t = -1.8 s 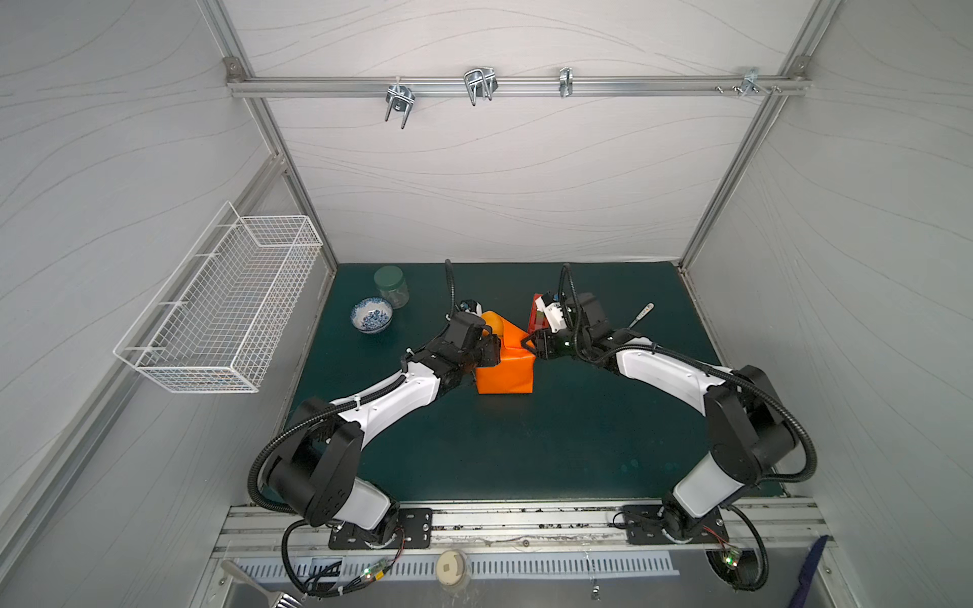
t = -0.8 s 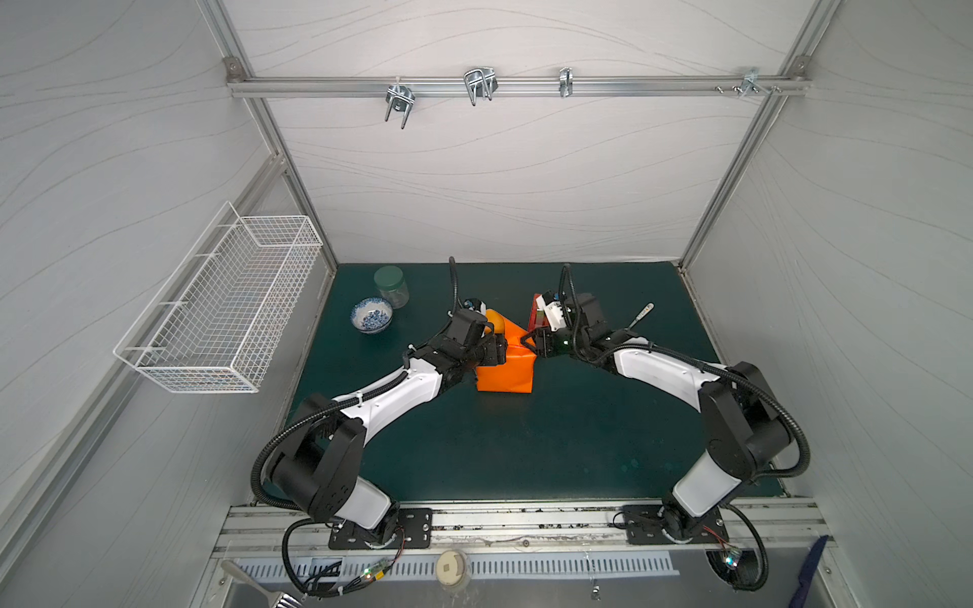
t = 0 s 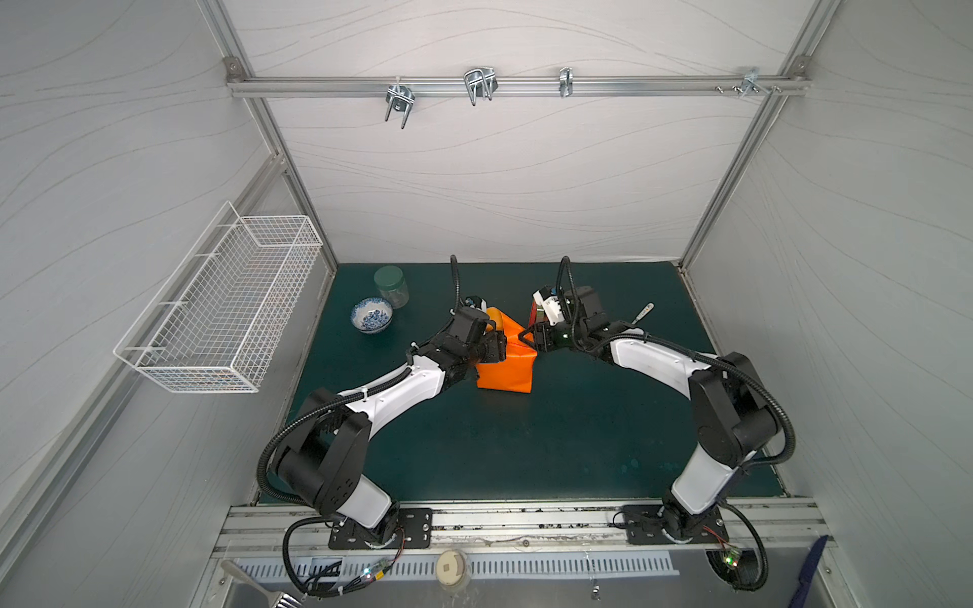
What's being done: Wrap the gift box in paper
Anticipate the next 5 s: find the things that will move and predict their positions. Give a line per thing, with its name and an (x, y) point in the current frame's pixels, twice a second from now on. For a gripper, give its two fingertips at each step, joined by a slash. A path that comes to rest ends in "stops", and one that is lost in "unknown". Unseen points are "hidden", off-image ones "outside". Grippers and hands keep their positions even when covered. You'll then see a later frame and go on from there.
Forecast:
left gripper: (506, 347)/(505, 336) (505, 348)/(503, 337) (482, 348)/(482, 331) (489, 348)/(487, 335) (495, 347)/(492, 337) stops

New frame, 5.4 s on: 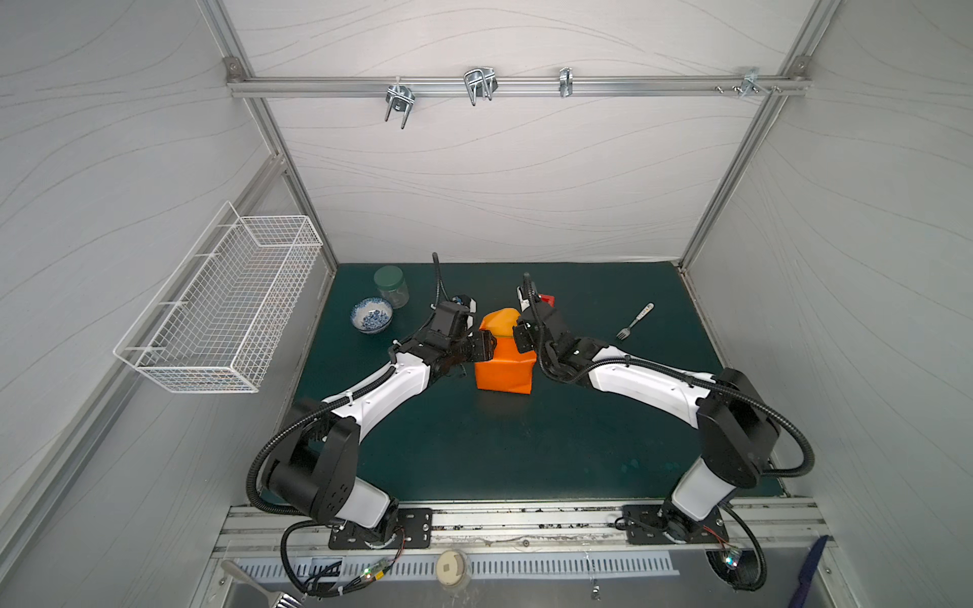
right gripper: (512, 333)/(515, 327) (513, 332)/(516, 326) (531, 335)/(534, 330) (529, 345)/(532, 340) (524, 346)/(527, 341) (518, 347)/(521, 342) (515, 346)/(518, 341) stops

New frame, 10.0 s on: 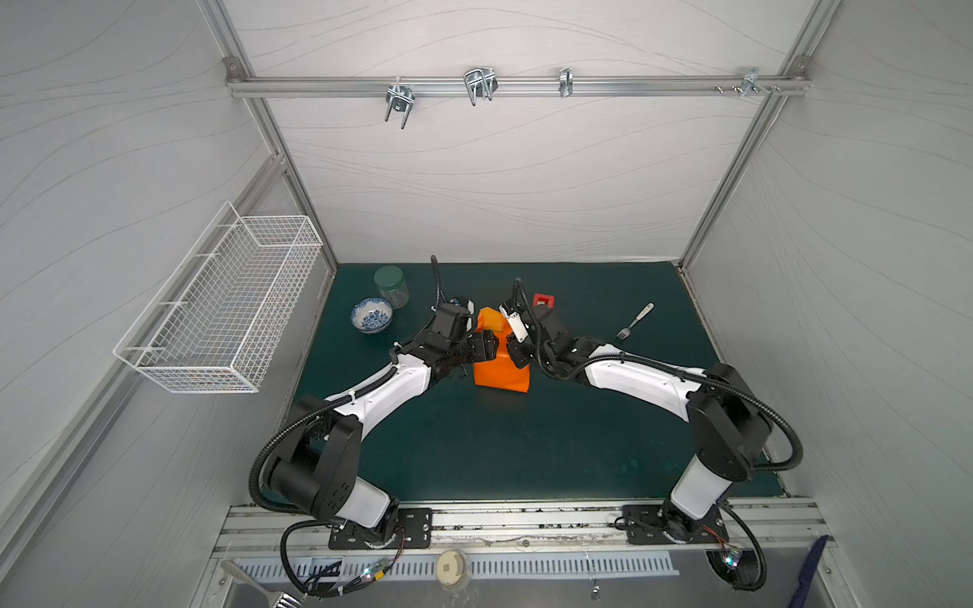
right gripper: (506, 344)/(509, 337) (508, 339)/(511, 334) (506, 342)/(509, 337) (514, 336)/(517, 331) (512, 335)/(515, 331) (511, 337)/(514, 332) (507, 333)/(510, 328) (502, 327)/(505, 322) (499, 320)/(502, 316) (507, 327)/(510, 322) (515, 339)/(518, 334)

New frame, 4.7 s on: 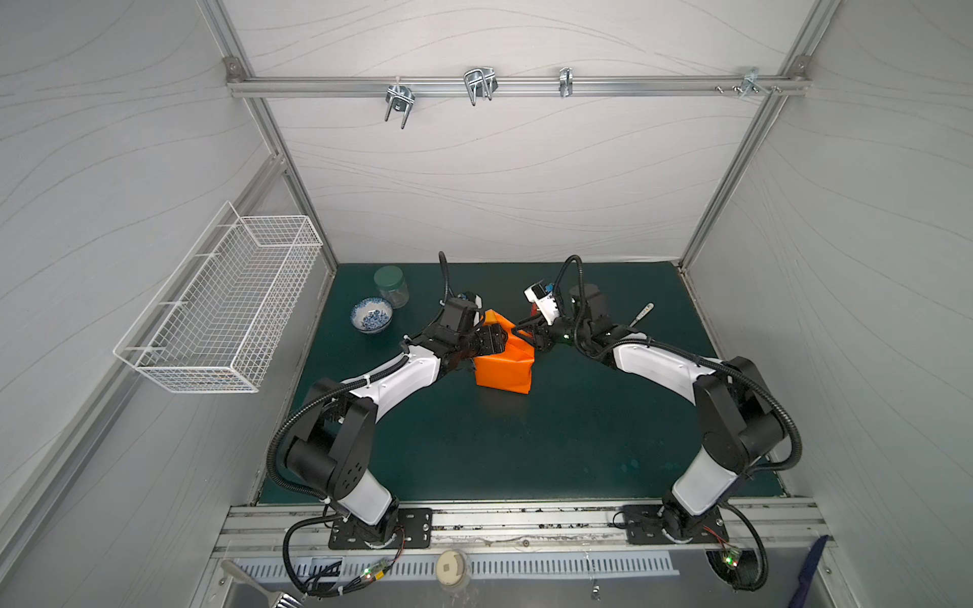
left gripper: (508, 337)/(505, 328) (493, 334)/(488, 324) (469, 335)/(465, 325) (482, 335)/(477, 328) (490, 338)/(485, 331) (498, 338)/(493, 331) (503, 334)/(498, 326) stops

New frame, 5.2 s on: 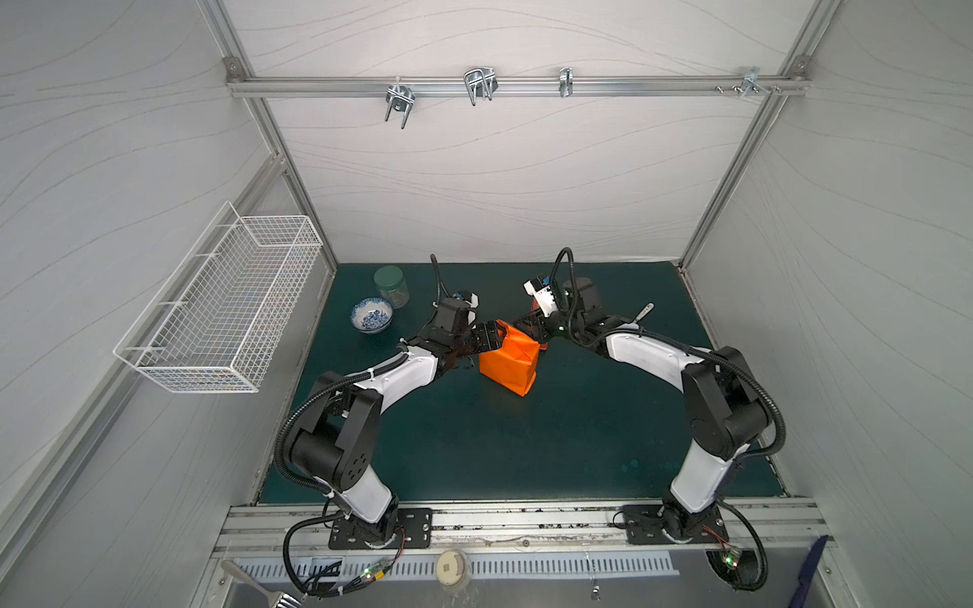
left gripper: (508, 333)/(503, 325) (501, 334)/(496, 325) (502, 327)/(495, 318) (508, 334)/(503, 326) (509, 341)/(505, 332) (508, 344)/(503, 334) (501, 345)/(496, 335) (499, 345)/(493, 336) (498, 347)/(492, 338) (497, 353)/(491, 344) (498, 363)/(491, 354)
right gripper: (512, 325)/(515, 321) (510, 335)/(513, 330) (509, 339)/(512, 334) (510, 339)/(513, 334) (513, 339)/(516, 334) (517, 340)/(520, 336) (517, 346)/(521, 340) (518, 347)/(522, 341) (516, 351)/(520, 345) stops

